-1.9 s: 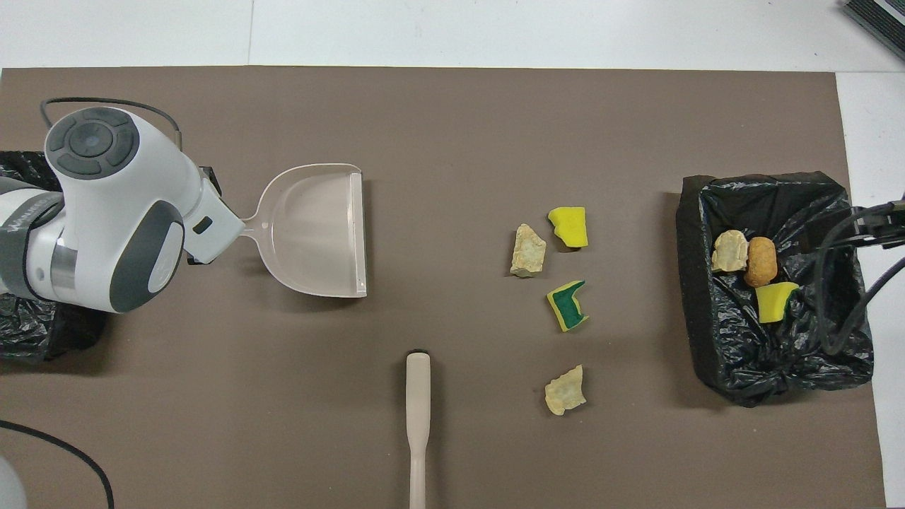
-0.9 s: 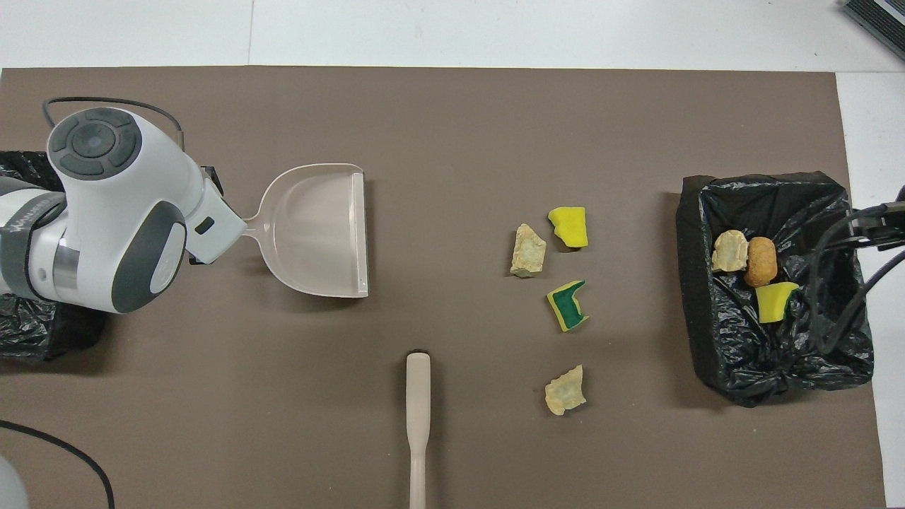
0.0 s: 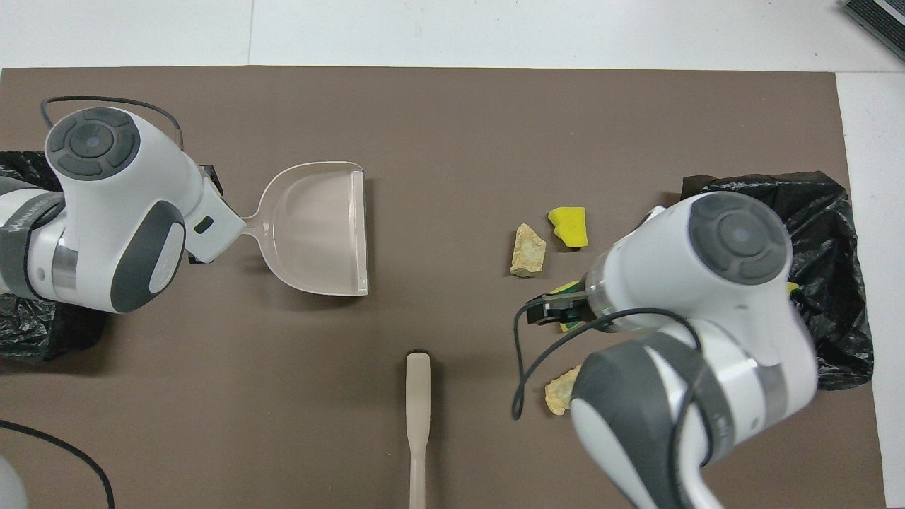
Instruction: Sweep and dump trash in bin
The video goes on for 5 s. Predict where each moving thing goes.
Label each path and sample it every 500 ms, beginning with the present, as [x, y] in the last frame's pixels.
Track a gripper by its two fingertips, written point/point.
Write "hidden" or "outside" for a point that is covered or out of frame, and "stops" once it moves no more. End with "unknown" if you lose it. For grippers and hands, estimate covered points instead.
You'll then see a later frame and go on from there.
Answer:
beige dustpan: [298, 228] [298, 228] [298, 228] [298, 228] [298, 228] [300, 225] [329, 228] [376, 238] [414, 247] [423, 260] [429, 268]
beige hand brush: [417, 428] [417, 428] [417, 428] [417, 428] [419, 428] [453, 383] [531, 298] [593, 264] [624, 277] [575, 279] [530, 280]
tan bread chunk: [527, 252] [527, 252] [527, 252] [527, 252] [527, 252] [527, 252] [527, 252] [527, 252] [527, 252] [516, 253] [494, 255]
yellow sponge piece: [568, 226] [568, 226] [568, 226] [568, 226] [568, 226] [568, 226] [568, 226] [568, 226] [568, 226] [536, 221] [501, 218]
green and yellow sponge piece: [567, 305] [567, 305] [567, 305] [567, 305] [567, 305] [567, 305] [567, 305] [567, 305] [567, 305] [546, 298] [514, 294]
robot's left gripper: [219, 234]/[219, 215] [219, 234]/[219, 215] [219, 235]/[219, 215] [219, 235]/[219, 215] [219, 235]/[219, 215] [220, 234]/[219, 215] [246, 235]/[246, 216] [319, 257]/[315, 239] [348, 272]/[344, 254] [358, 284]/[354, 266] [355, 285]/[353, 266]
robot's right gripper: [603, 312]/[542, 317] [494, 393]/[434, 394] [448, 474]/[390, 477] [440, 478]/[401, 482] [428, 476]/[413, 477] [445, 435]/[429, 435] [538, 328]/[522, 326] [636, 286]/[620, 288] [632, 315]/[617, 318] [576, 313]/[562, 314] [505, 321]/[491, 320]

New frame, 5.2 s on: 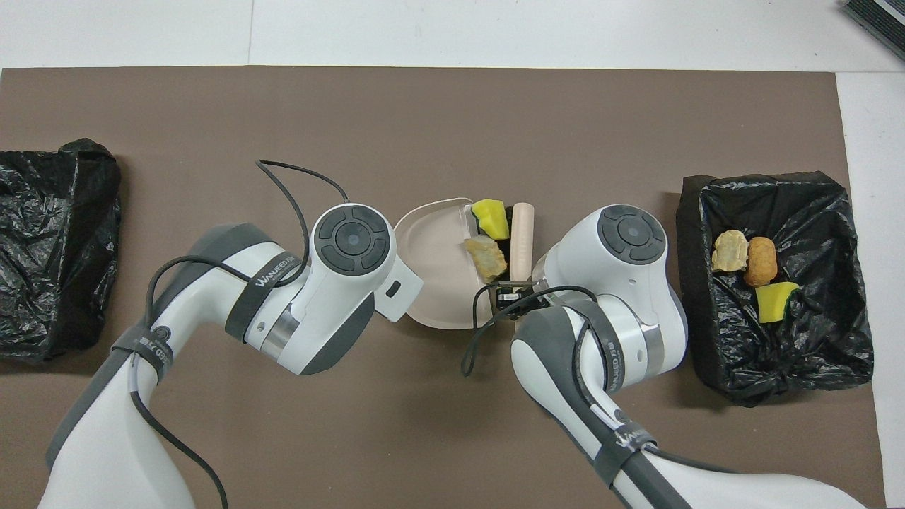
beige dustpan: [430, 269] [426, 265] [423, 269] [421, 281] [424, 292] [424, 293] [423, 291] [421, 289] [415, 287] [402, 284] [397, 283]
beige hand brush: [519, 281] [533, 330] [559, 371] [594, 384] [631, 444] [608, 451] [550, 398] [495, 364] [469, 368] [481, 374] [486, 373]
tan bread chunk: [485, 256] [458, 280] [446, 301] [437, 312] [438, 322] [438, 322] [438, 321] [432, 317] [416, 311] [403, 307] [400, 306]
tan bread chunk: hidden hidden hidden [564, 390] [564, 390] [564, 390] [523, 351] [478, 323] [444, 317] [435, 314] [437, 313]
yellow sponge piece: [491, 218] [500, 258] [535, 291] [566, 300] [567, 339] [566, 341] [532, 311] [487, 289] [446, 283] [438, 279] [440, 276]
green and yellow sponge piece: [502, 294] [495, 299] [512, 310] [528, 315] [532, 315] [532, 315] [508, 279] [482, 256] [458, 257] [443, 255] [440, 254]
robot's left gripper: [355, 285]/[352, 266] [356, 279]/[353, 261] [351, 272]/[351, 253] [349, 285]/[352, 266] [349, 289]/[351, 271] [349, 289]/[351, 271] [350, 286]/[353, 268] [349, 285]/[351, 267] [343, 283]/[345, 265] [325, 278]/[327, 260] [319, 278]/[321, 260]
robot's right gripper: [494, 329]/[480, 328] [531, 371]/[516, 370] [567, 410]/[550, 407] [621, 431]/[604, 427] outside/[608, 503] [575, 487]/[561, 480] [531, 424]/[517, 416] [493, 395]/[478, 391] [457, 406]/[441, 405] [499, 420]/[483, 420] [505, 414]/[489, 415]

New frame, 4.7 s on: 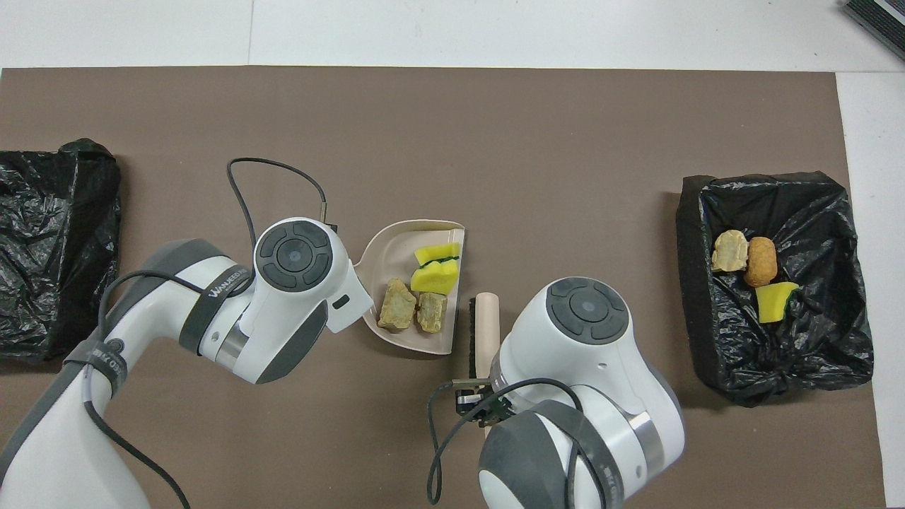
beige dustpan: [397, 283] [397, 283] [347, 256] [241, 226] [110, 210] [21, 212] hidden hidden hidden hidden [56, 182]
beige hand brush: [485, 376] [486, 372] [502, 372] [464, 396] [423, 425] [407, 428] stops
tan bread chunk: [397, 305] [402, 307] [346, 282] [245, 255] [114, 245] [17, 252] hidden hidden [1, 271] stops
tan bread chunk: [431, 312] [440, 314] [384, 288] [284, 256] [153, 239] [57, 245] hidden hidden [23, 281] stops
yellow sponge piece: [436, 277] [443, 276] [386, 251] [278, 216] [137, 198] [35, 199] hidden hidden [10, 241] stops
green and yellow sponge piece: [437, 255] [441, 253] [387, 224] [277, 187] [135, 164] [35, 163] hidden hidden hidden hidden hidden
robot's left gripper: [326, 280]/[328, 261] [301, 269]/[303, 250] [211, 243]/[211, 223] [47, 235]/[43, 213] outside outside outside outside outside outside outside
robot's right gripper: [499, 417]/[482, 418] [514, 414]/[497, 415] [498, 430]/[480, 431] [441, 477]/[424, 479] [413, 477]/[398, 479] [438, 460]/[390, 464] [503, 382]/[439, 382] [630, 307]/[563, 309] [723, 277]/[654, 279] [828, 251]/[755, 250] [902, 243]/[827, 235]

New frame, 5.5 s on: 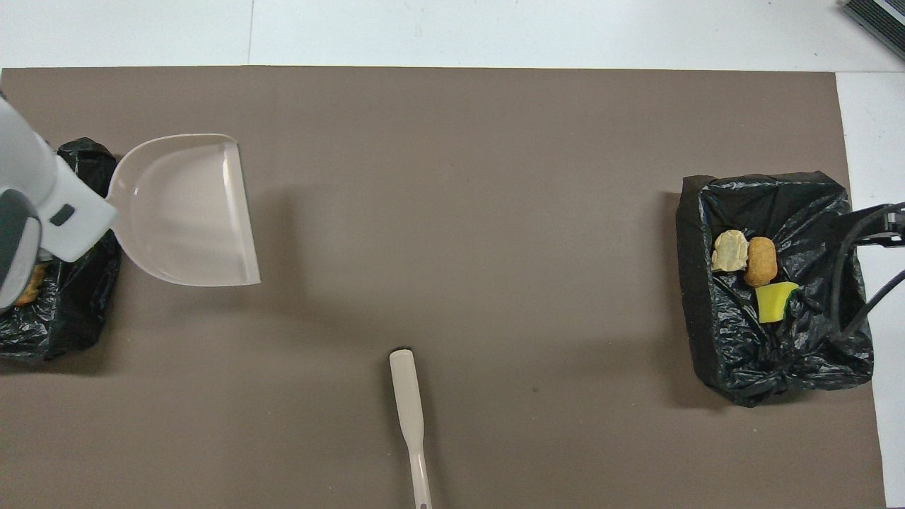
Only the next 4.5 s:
beige dustpan: [164, 213] [284, 197] [330, 191] [382, 181] [403, 179] stops
robot's left gripper: [76, 229]/[71, 205] [273, 249]/[258, 234] [358, 243]/[339, 237] [401, 239]/[381, 239] [411, 236]/[392, 236] [404, 227]/[360, 227] [341, 218]/[277, 219] [172, 246]/[97, 237] [105, 250]/[24, 235] [97, 246]/[16, 232]
robot's right gripper: outside/[834, 238] outside/[840, 230] [863, 232]/[787, 236] [867, 236]/[793, 245] [863, 249]/[789, 259] stops

